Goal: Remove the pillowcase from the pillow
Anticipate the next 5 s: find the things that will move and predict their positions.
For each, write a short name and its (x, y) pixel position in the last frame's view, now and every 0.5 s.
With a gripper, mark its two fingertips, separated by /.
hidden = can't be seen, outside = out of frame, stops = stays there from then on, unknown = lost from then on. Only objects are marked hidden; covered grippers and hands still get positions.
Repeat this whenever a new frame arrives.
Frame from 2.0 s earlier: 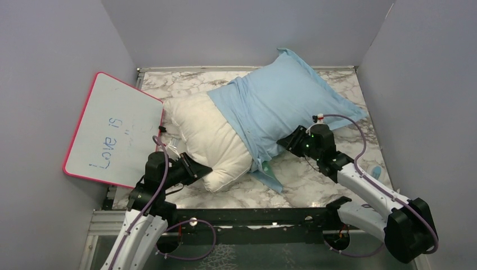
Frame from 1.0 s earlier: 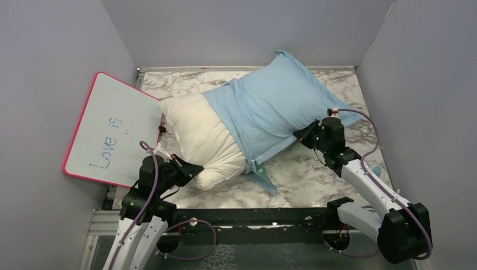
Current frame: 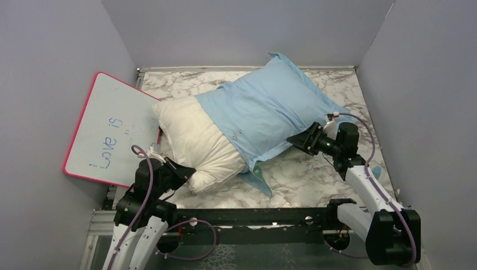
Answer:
white pillow: (238, 122) (238, 122) (237, 122) (236, 123) (234, 124) (234, 124) (233, 126) (231, 127) (231, 128) (238, 135) (240, 136)
robot's left gripper: (193, 169)/(193, 169) (194, 170)/(194, 170) (194, 169)/(194, 169) (194, 169)/(194, 169) (193, 170)/(193, 170) (192, 170)/(192, 170) (188, 170)/(188, 170) (188, 171)/(188, 171) (186, 173)/(191, 170) (166, 150)/(187, 142) (173, 96)/(196, 97)
robot's right gripper: (287, 139)/(292, 144) (275, 145)/(278, 149) (289, 136)/(289, 136) (295, 136)/(295, 137) (270, 147)/(275, 151) (278, 143)/(278, 143) (293, 138)/(294, 138) (295, 118)/(302, 120) (250, 100)/(258, 98) (262, 132)/(268, 131) (264, 138)/(269, 138)

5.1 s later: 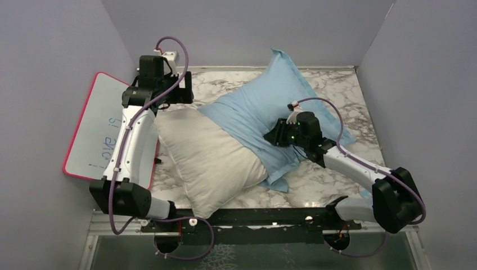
light blue pillowcase: (277, 118) (276, 118) (275, 118) (274, 124) (272, 127) (271, 126) (271, 126) (273, 126) stops
robot's left gripper: (170, 95)/(193, 96) (194, 123)/(200, 124) (196, 122)/(196, 122) (200, 129)/(200, 129) (201, 131)/(201, 131) stops
robot's right gripper: (265, 139)/(269, 139) (265, 140)/(271, 140) (268, 129)/(280, 126) (250, 88)/(264, 82) (241, 90)/(248, 84) (264, 77)/(264, 77) (269, 70)/(276, 68) (248, 90)/(261, 81) (267, 79)/(267, 79) (271, 74)/(280, 72) (240, 94)/(253, 85)

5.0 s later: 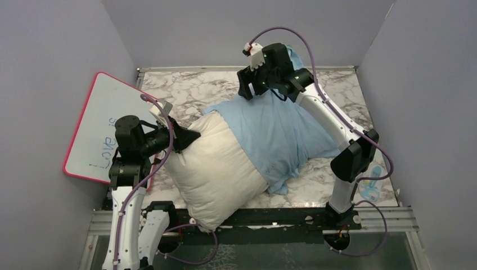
white pillow: (241, 145) (241, 145) (241, 145) (240, 148) (239, 146) (239, 147) (238, 148) (238, 147) (238, 146) (237, 139) (237, 135)
light blue pillowcase: (277, 127) (277, 127) (277, 127) (276, 130) (288, 128) (289, 129) (291, 131) (295, 130) (295, 129) (291, 125) (289, 124)
robot's left gripper: (200, 133)/(200, 133) (200, 133)/(200, 133) (200, 134)/(200, 134) (200, 134)/(200, 134) (200, 133)/(200, 133) (200, 134)/(200, 134) (200, 134)/(200, 134) (201, 134)/(201, 134) (198, 131)/(198, 131) (183, 90)/(199, 87) (202, 124)/(220, 124)
robot's right gripper: (240, 93)/(253, 83) (266, 82)/(266, 82) (257, 80)/(267, 75) (249, 99)/(258, 93) (274, 83)/(274, 83) (263, 78)/(276, 75) (252, 102)/(260, 98) (271, 91)/(271, 91) (275, 106)/(285, 103) (275, 154)/(283, 151) (276, 165)/(285, 163)

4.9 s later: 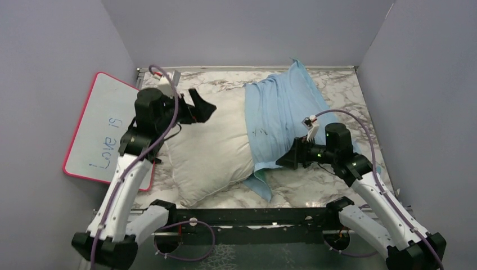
white pillow: (237, 135) (237, 135) (233, 129) (235, 119) (236, 116) (236, 116) (236, 115) (242, 111) (237, 115) (235, 116) (233, 117)
light blue pillowcase: (289, 124) (289, 124) (285, 122) (279, 117) (277, 116) (277, 116) (277, 115) (285, 113) (279, 115) (277, 116) (275, 116)
robot's left gripper: (194, 105)/(213, 104) (215, 160)/(227, 161) (209, 149)/(226, 146) (198, 132)/(219, 129) (198, 160)/(214, 154) (208, 165)/(219, 156) (203, 151)/(212, 141) (223, 143)/(223, 143) (213, 147)/(213, 147) stops
robot's right gripper: (277, 162)/(285, 159) (273, 169)/(283, 171) (261, 169)/(269, 170) (281, 151)/(293, 154) (284, 154)/(296, 158) (284, 154)/(296, 159) (283, 155)/(296, 160) (287, 157)/(299, 163) (297, 153)/(310, 161) (286, 150)/(296, 159) (291, 149)/(291, 149)

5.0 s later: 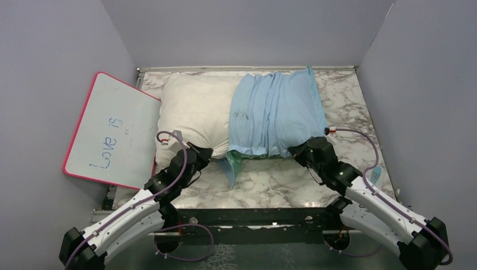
white pillow: (233, 117) (231, 119) (224, 122) stops
robot's left gripper: (210, 149)/(210, 149) (208, 150)/(208, 150) (199, 153)/(199, 153) stops
robot's right gripper: (291, 149)/(291, 149) (301, 144)/(301, 144) (313, 144)/(313, 144) (280, 155)/(292, 160) (274, 149)/(281, 155) (287, 147)/(287, 147) (304, 145)/(304, 145) (276, 154)/(284, 159) (276, 151)/(276, 152) (302, 143)/(302, 143) (276, 147)/(284, 150)

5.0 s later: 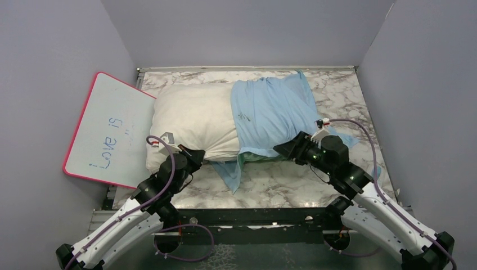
white pillow: (226, 123) (226, 123) (227, 123) (226, 124) (224, 124) (223, 125) (225, 124) (223, 128) (224, 132) (224, 141) (224, 143)
light blue pillowcase: (277, 120) (278, 120) (281, 121) (283, 123) (283, 125) (282, 125) (286, 125) (285, 127) (289, 133) (289, 138) (288, 140)
robot's left gripper: (202, 151)/(202, 151) (203, 150)/(203, 150) (203, 149)/(203, 149) (200, 151)/(200, 151) (200, 151)/(200, 151) (200, 151)/(200, 151) (199, 150)/(199, 150) (200, 155)/(200, 155) (209, 165)/(209, 165) (205, 158)/(220, 157) (217, 104)/(239, 106)
robot's right gripper: (275, 147)/(283, 150) (265, 149)/(272, 153) (293, 142)/(293, 142) (281, 144)/(288, 145) (264, 149)/(272, 152) (262, 150)/(262, 150) (286, 145)/(286, 145) (283, 144)/(289, 144) (258, 106)/(274, 104) (252, 136)/(263, 134) (251, 147)/(259, 146)

